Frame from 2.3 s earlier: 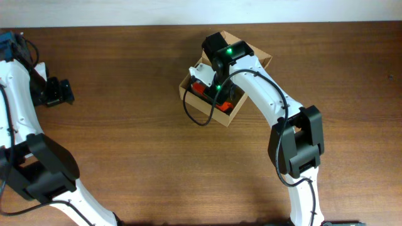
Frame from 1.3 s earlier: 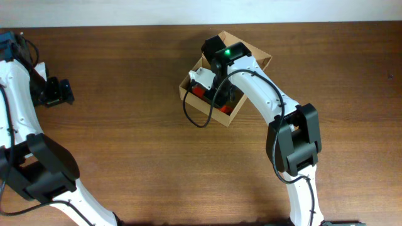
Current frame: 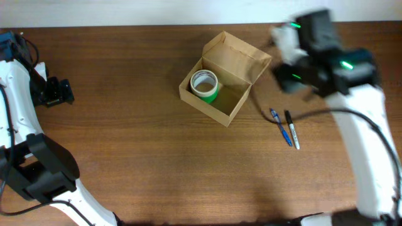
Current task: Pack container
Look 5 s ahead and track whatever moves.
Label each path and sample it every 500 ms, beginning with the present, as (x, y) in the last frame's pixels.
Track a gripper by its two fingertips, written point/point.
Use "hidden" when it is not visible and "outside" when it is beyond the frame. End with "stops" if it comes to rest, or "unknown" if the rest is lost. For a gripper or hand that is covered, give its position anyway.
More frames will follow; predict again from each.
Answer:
blue pen: (281, 127) (281, 127) (281, 127) (281, 127) (281, 127) (280, 108) (275, 60) (233, 64) (214, 89) (211, 95) hidden
robot's right gripper: (281, 77)/(306, 64) (297, 125)/(316, 121) (280, 131)/(295, 126) (276, 133)/(290, 127) (274, 129)/(286, 124) (279, 127)/(279, 127) (273, 67)/(273, 67) (226, 57)/(227, 57) (210, 89)/(210, 88) (208, 96)/(208, 96) (208, 104)/(208, 104)

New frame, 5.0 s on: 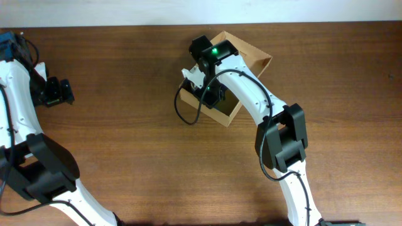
white marker with black cap: hidden hidden hidden (292, 129) (293, 129) (294, 129) (297, 129) (294, 96) (250, 77) (209, 82) (206, 92)
robot's right gripper: (208, 104)/(208, 104) (206, 110)/(212, 103) (217, 82)/(228, 70) (344, 62)/(365, 57) (300, 114)/(317, 108) (288, 127)/(301, 121) (294, 125)/(296, 124) (292, 113)/(292, 113) (244, 52)/(244, 52) (195, 78)/(195, 78) (203, 84)/(203, 84)

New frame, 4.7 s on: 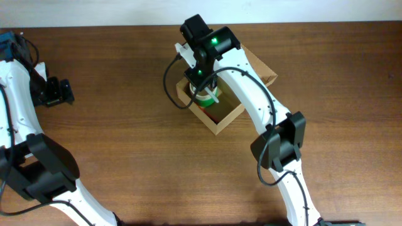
cardboard box with hinged lid: (225, 86) (225, 86) (225, 86) (225, 86) (224, 87) (222, 87) (222, 87) (222, 87) (219, 85) (211, 79) (207, 77)
green and white tape roll: (203, 89) (203, 89) (203, 89) (203, 89) (204, 89) (204, 88) (204, 88) (204, 88) (202, 88) (197, 88) (194, 88)
white marker with black cap: (205, 88) (207, 95) (202, 98) (200, 104) (200, 106) (200, 108) (200, 108) (200, 108) (202, 108) (205, 107) (206, 105)
robot's left gripper: (39, 116)/(72, 104) (39, 116)/(72, 104) (39, 116)/(72, 104) (39, 116)/(72, 104) (39, 116)/(72, 104) (39, 116)/(72, 104) (39, 111)/(72, 99) (83, 75)/(86, 73) (104, 54)/(104, 54) (108, 59)/(108, 59) (116, 52)/(116, 52)
robot's right gripper: (200, 81)/(200, 81) (203, 89)/(203, 89) (198, 92)/(198, 92) (196, 104)/(197, 103) (191, 100)/(199, 92) (222, 50)/(228, 46) (362, 39)/(362, 39) (301, 90)/(301, 90) (266, 87)/(266, 87) (241, 74)/(241, 74) (243, 72)/(243, 72)

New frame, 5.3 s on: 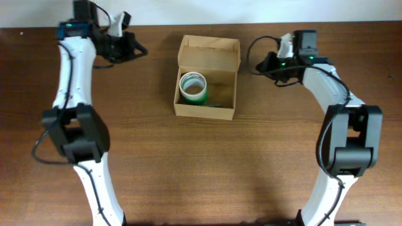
cardboard box with hinged lid: (207, 77) (207, 77) (207, 77) (207, 76) (205, 73) (201, 69) (200, 69) (200, 70) (201, 71) (203, 78) (205, 92)
robot's left gripper: (149, 52)/(149, 52) (170, 59)/(170, 59) (175, 44)/(175, 44) (182, 55)/(182, 55) (184, 50)/(184, 50) (174, 30)/(174, 30) (175, 25)/(175, 25) (181, 27)/(181, 27) (181, 41)/(181, 41) (179, 46)/(179, 46) (184, 58)/(184, 58)
robot's right gripper: (257, 67)/(257, 67) (249, 67)/(249, 67) (243, 66)/(243, 66) (241, 66)/(241, 66) (233, 55)/(233, 55) (230, 53)/(230, 53) (230, 38)/(230, 38) (230, 38)/(230, 38) (230, 39)/(230, 39) (228, 37)/(228, 37) (222, 58)/(222, 58)

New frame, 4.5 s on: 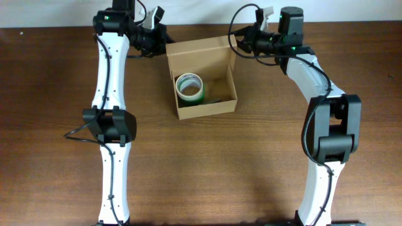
cardboard box with hinged lid: (203, 78) (205, 92) stops
robot's left gripper: (179, 46)/(179, 46) (184, 58)/(184, 58) (174, 50)/(174, 50) (159, 48)/(159, 48) (156, 60)/(156, 60) (177, 90)/(177, 90) (184, 101)/(184, 101) (157, 65)/(157, 65) (92, 44)/(126, 41) stops
robot's right gripper: (228, 37)/(228, 37) (222, 58)/(222, 58) (239, 72)/(239, 72) (246, 64)/(246, 64) (239, 69)/(239, 69) (234, 88)/(234, 88) (234, 92)/(234, 92) (260, 48)/(260, 48) (289, 43)/(312, 45) (290, 45)/(322, 48) (290, 44)/(322, 48)

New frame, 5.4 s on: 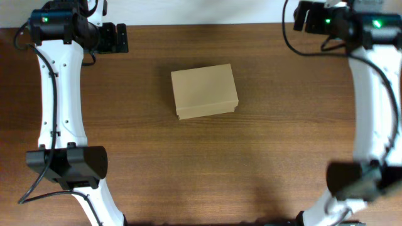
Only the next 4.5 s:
robot's left gripper: (92, 46)/(127, 43) (92, 46)/(126, 43) (92, 46)/(126, 43) (92, 46)/(126, 43) (92, 46)/(126, 43) (94, 46)/(128, 43) (109, 113)/(147, 118) (99, 157)/(135, 158) (91, 153)/(127, 150) (95, 148)/(129, 144)
robot's right gripper: (296, 12)/(331, 15) (309, 78)/(351, 77) (287, 142)/(320, 141) (280, 142)/(311, 140) stops

